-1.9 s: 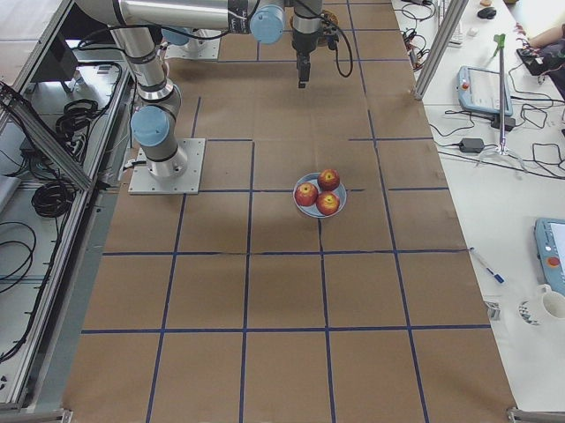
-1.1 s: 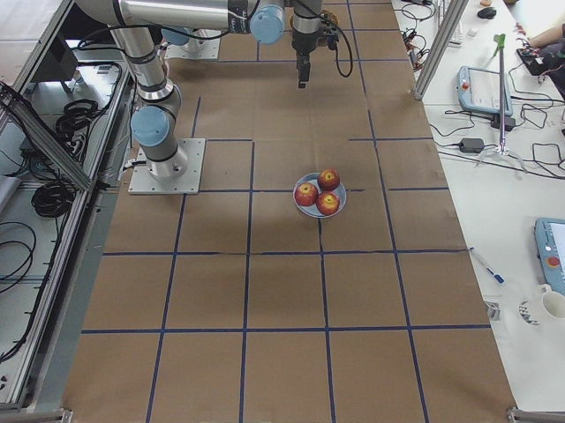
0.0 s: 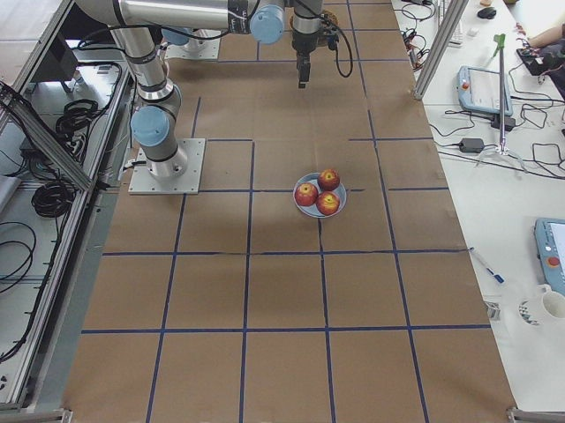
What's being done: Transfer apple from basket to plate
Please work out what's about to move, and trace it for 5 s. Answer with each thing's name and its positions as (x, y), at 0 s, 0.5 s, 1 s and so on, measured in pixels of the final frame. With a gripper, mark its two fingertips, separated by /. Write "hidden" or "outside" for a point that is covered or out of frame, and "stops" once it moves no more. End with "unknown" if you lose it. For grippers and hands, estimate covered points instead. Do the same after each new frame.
robot's left gripper: outside/(281, 3) outside/(278, 2) outside/(281, 4) (298, 1)/(290, 10) (303, 8)/(297, 16) (304, 15)/(298, 22) (305, 21)/(299, 28) (304, 25)/(300, 30) (304, 26)/(300, 30) (305, 26)/(301, 30) (309, 25)/(304, 30)

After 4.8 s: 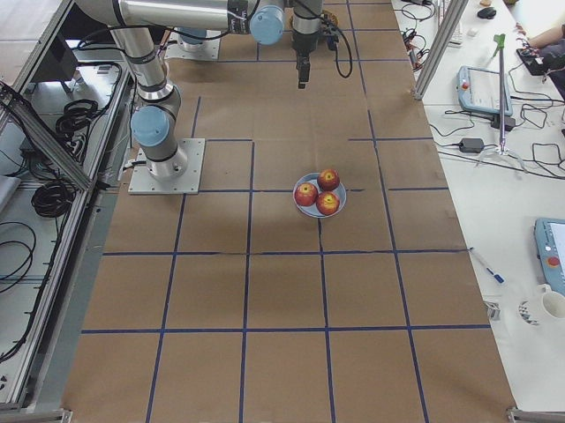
red-yellow apple: hidden hidden (307, 62) (299, 72) (292, 82) (289, 87) stops
robot's left gripper: (308, 23)/(303, 28) (310, 33)/(306, 40) (314, 64)/(311, 72) (314, 79)/(310, 87) (314, 78)/(311, 86) (316, 69)/(312, 78) (312, 24)/(308, 36) outside outside stops
robot's right gripper: (300, 70)/(301, 87) (300, 70)/(301, 87) (300, 70)/(301, 87) (300, 70)/(301, 87) (300, 70)/(301, 87) (300, 70)/(301, 87) (300, 69)/(301, 87) (297, 62)/(298, 79) (295, 53)/(294, 69) (293, 52)/(293, 66) (292, 68)/(293, 82)

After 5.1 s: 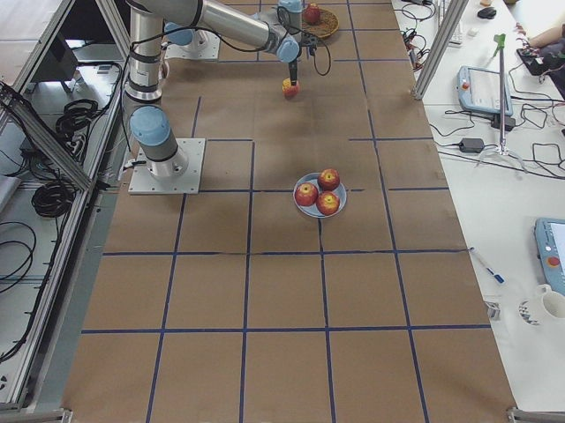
red-yellow apple: (290, 87) (290, 87) (290, 87) (295, 91) (303, 98) (310, 105) (315, 131) (317, 161) (322, 171) (327, 180) (325, 181)
robot's right gripper: (293, 71)/(293, 85) (294, 85)/(294, 98) (293, 85)/(294, 98) (294, 87)/(295, 95) (300, 77)/(299, 85) (313, 89)/(313, 98) (320, 134)/(321, 145) (322, 166)/(324, 178) (326, 178)/(329, 190) (331, 173)/(334, 190) (335, 154)/(341, 175)

